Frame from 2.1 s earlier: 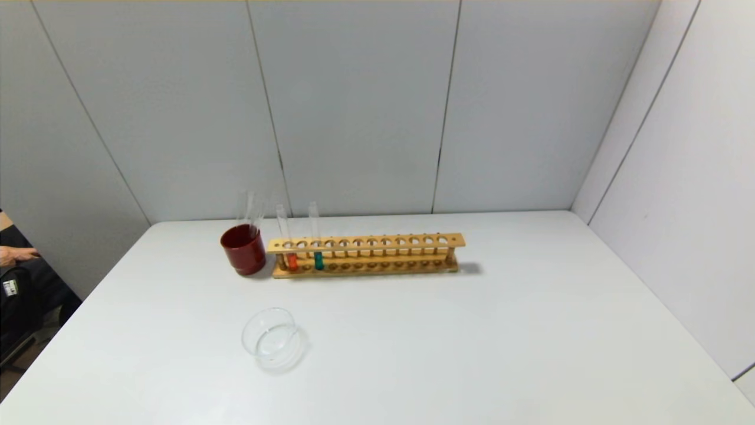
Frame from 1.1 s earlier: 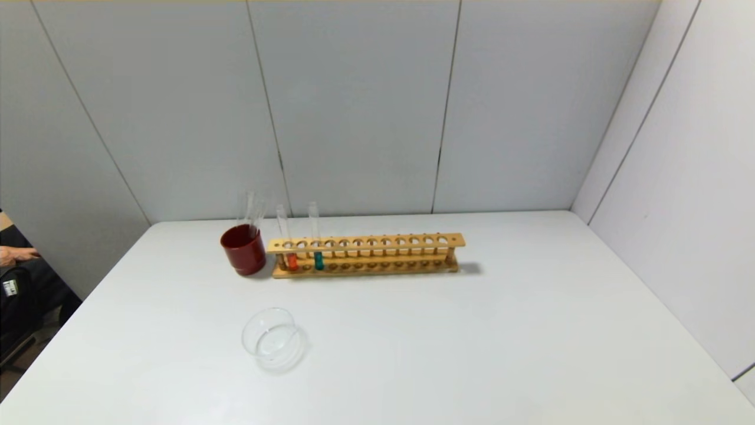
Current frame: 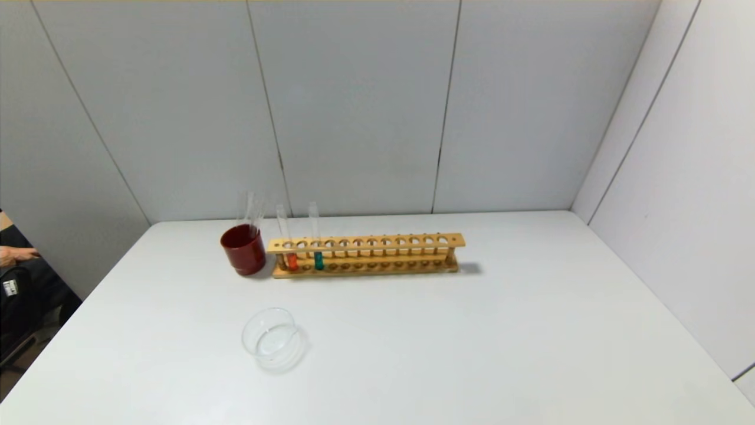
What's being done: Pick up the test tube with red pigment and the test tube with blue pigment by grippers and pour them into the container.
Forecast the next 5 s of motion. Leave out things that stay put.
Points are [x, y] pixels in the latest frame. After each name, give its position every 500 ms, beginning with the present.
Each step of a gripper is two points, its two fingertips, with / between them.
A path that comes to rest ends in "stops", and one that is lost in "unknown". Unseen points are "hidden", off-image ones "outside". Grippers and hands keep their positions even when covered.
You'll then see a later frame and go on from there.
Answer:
test tube with red pigment: [287, 237] [287, 237] [287, 237] [287, 237] [287, 237] [287, 237] [287, 237] [287, 237] [286, 237] [285, 234] [279, 214]
robot's left gripper: outside outside/[16, 352] [78, 245]/[149, 250] [203, 243]/[254, 247] [239, 241]/[286, 244] [256, 238]/[300, 240] [260, 229]/[302, 229] [264, 227]/[306, 228] [272, 229]/[301, 229] [285, 229]/[292, 229] [278, 205]/[286, 205]

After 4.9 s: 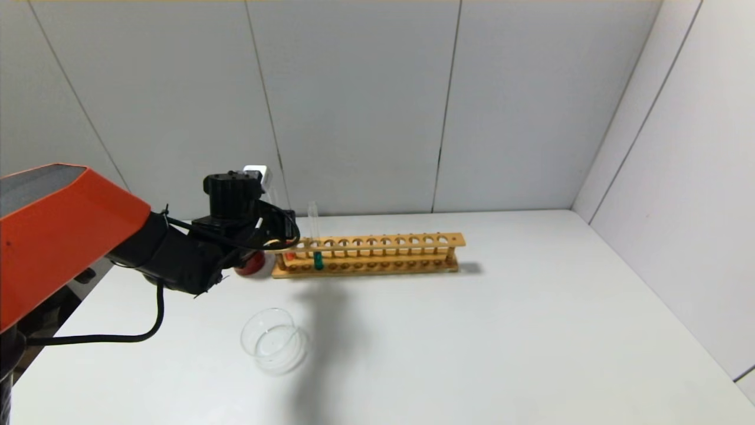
test tube with red pigment: [282, 224] [271, 187] [242, 178] [193, 207] [164, 234] [177, 237] [186, 251] [184, 261] [183, 268] [195, 270] [209, 272]
robot's left gripper: [281, 214]/[288, 214] [271, 176]/[278, 176] [245, 164]/[254, 164] [199, 195]/[210, 196] [176, 222]/[186, 227] [192, 226]/[199, 235] [210, 248]/[214, 258] [196, 262]/[198, 273] [198, 263]/[199, 274] [215, 258]/[215, 267] [227, 268]/[227, 277]

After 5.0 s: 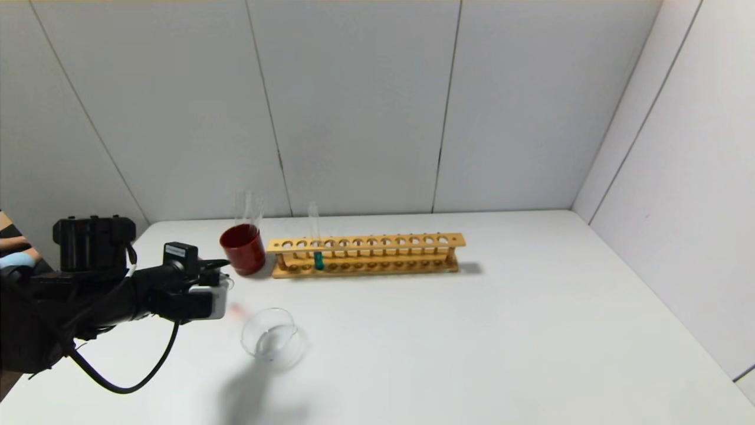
test tube with red pigment: [209, 272] [217, 272] [221, 273] [230, 278] [232, 278] [236, 276] [235, 270] [235, 264] [235, 259] stops
robot's left gripper: [227, 268]/[227, 277] [233, 269]/[232, 277] [236, 272]/[234, 280] [245, 275]/[243, 283] [247, 277]/[245, 284] [250, 273]/[247, 280] [250, 271]/[247, 278] [251, 264]/[247, 271] [251, 260]/[247, 266] stops

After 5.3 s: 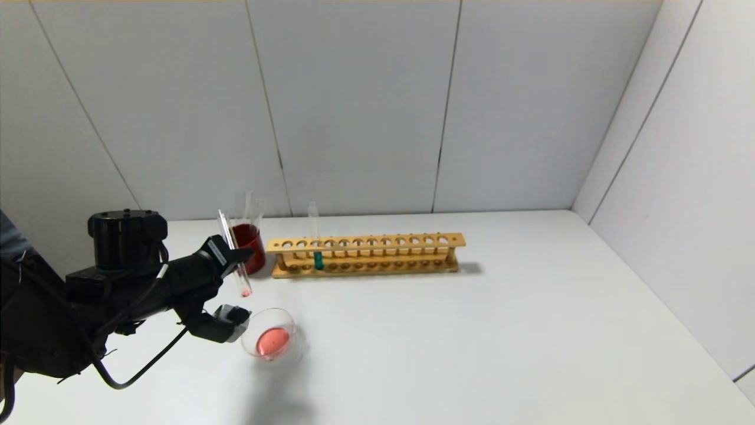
test tube with red pigment: [234, 253] [234, 245] [232, 243] [223, 236] [208, 212] [198, 194] [201, 192] [209, 195] [220, 202] [226, 212] [228, 221]
robot's left gripper: [251, 257]/[247, 263] [251, 251]/[247, 256] [251, 249]/[246, 255] [234, 237]/[231, 245] [207, 205]/[211, 213] [197, 180]/[207, 182] [208, 177]/[217, 178] [208, 181]/[216, 180] [214, 189]/[222, 188] [219, 193]/[226, 192] [211, 197]/[238, 193]

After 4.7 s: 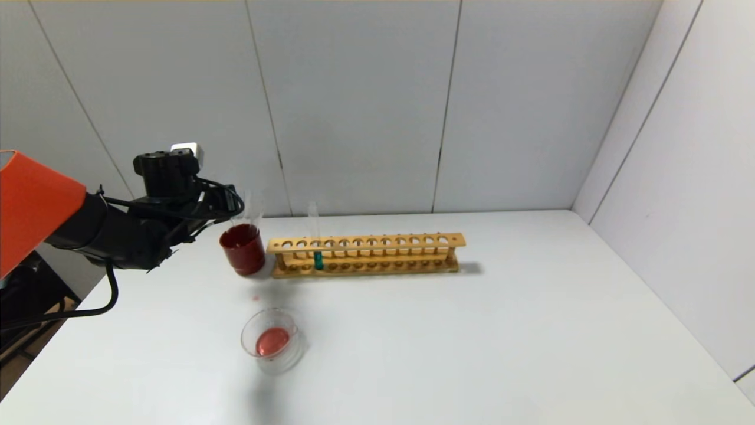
test tube with red pigment: [226, 215] [229, 224] [231, 233] hidden hidden hidden hidden hidden hidden hidden hidden
test tube with blue pigment: [316, 236] [316, 236] [316, 236] [316, 236] [316, 236] [316, 236] [316, 236] [316, 236] [316, 236] [314, 221] [299, 187]
robot's left gripper: [219, 194]/[228, 192] [205, 196]/[243, 191] [203, 188]/[255, 185] [246, 217]/[302, 219] [272, 224]/[324, 226] [289, 221]/[336, 222] [293, 224]/[338, 225] [305, 226]/[329, 226] [314, 228]/[321, 229] [313, 212]/[320, 213] [303, 175]/[311, 176]

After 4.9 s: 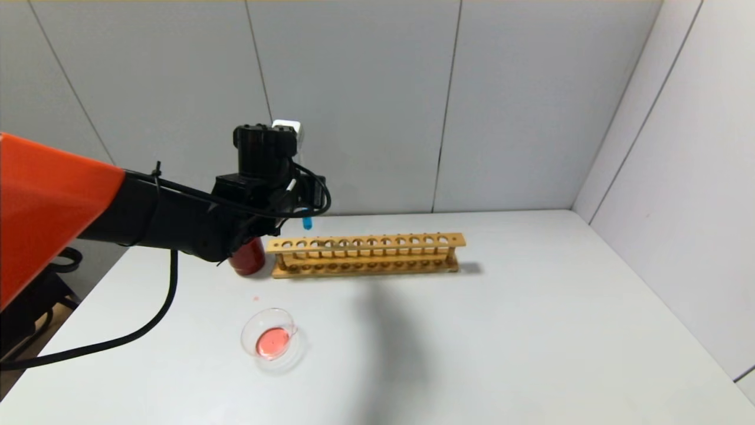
test tube with blue pigment: [303, 188] [271, 183] [250, 206] [229, 230] [213, 255] [214, 272] [219, 276] [221, 277] [228, 270] [232, 267] [236, 265]
robot's left gripper: [304, 181]/[312, 182] [276, 170]/[285, 172] [234, 196]/[244, 198] [225, 216]/[234, 222] [235, 258]/[239, 267] [229, 268]/[231, 277] [233, 274]/[234, 283] [227, 277]/[227, 286] [240, 270]/[239, 279] [245, 267]/[243, 275] [249, 266]/[247, 274]

